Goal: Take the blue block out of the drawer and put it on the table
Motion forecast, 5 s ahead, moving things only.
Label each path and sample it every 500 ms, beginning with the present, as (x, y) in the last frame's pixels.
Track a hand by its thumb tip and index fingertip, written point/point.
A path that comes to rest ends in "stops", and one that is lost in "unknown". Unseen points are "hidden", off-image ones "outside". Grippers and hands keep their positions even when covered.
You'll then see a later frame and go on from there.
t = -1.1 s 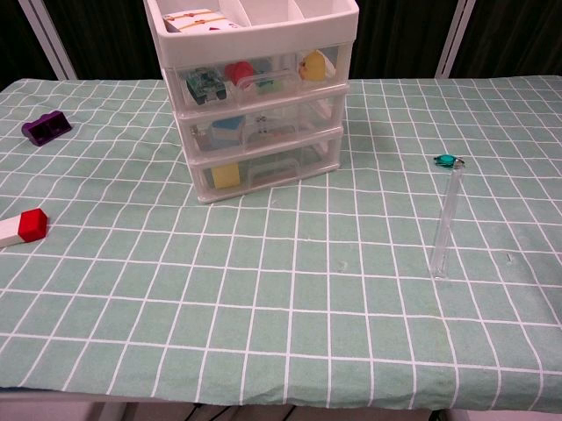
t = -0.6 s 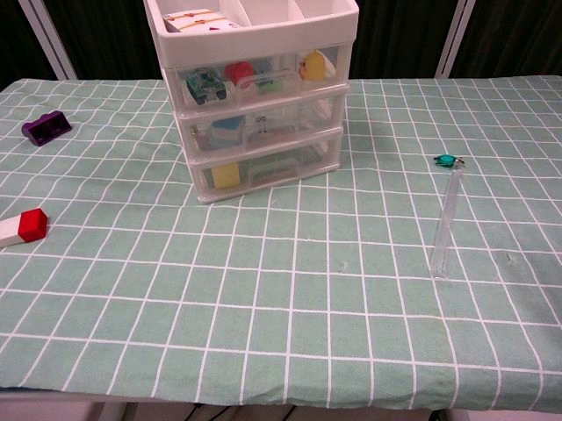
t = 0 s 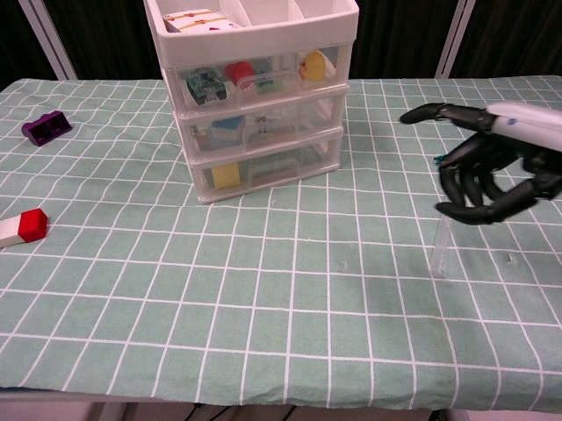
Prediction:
blue and white block: (227, 128) (227, 128) (221, 127) (216, 130) (215, 139) (214, 146) (214, 149) (216, 164) (218, 176) stops
clear plastic drawer: (258, 116) (258, 116) (252, 116) (248, 125) (248, 137) (248, 143) (248, 146) (250, 161) (253, 173) stops
white drawer cabinet: (254, 91) (254, 91) (247, 91) (240, 92) stops
white die: (262, 123) (262, 123) (254, 123) (249, 131) (249, 144) (249, 151) (250, 154) (252, 171) (255, 184) stops
green and white tube: (270, 86) (270, 86) (268, 86) hidden hidden (275, 110) (277, 109) (284, 130) (299, 173) (304, 193) (304, 193)
robot hand: (437, 207)/(401, 119) (337, 221)/(268, 145) (304, 213)/(240, 142) (296, 223)/(228, 153) (291, 222)/(238, 151) (297, 200)/(265, 135) (326, 177)/(296, 131) (341, 190)/(304, 160) (354, 174)/(301, 124) (299, 155)/(243, 118) (249, 183)/(201, 155)

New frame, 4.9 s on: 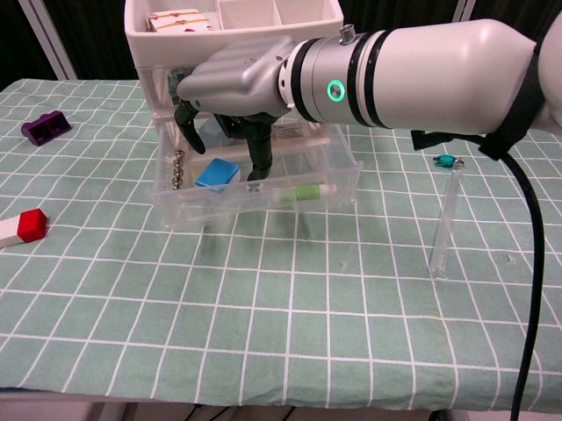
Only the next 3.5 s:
blue and white block: (218, 176) (218, 176) (214, 160) (328, 93) (421, 177) (402, 202) (394, 206) (394, 206)
white die: (254, 186) (266, 189) stops
robot hand: (251, 182)/(202, 152) (241, 189)/(198, 166) (230, 175)/(202, 153) (340, 112)/(313, 80) (429, 191)/(410, 169) (429, 199)/(394, 154) (450, 179)/(390, 96) outside

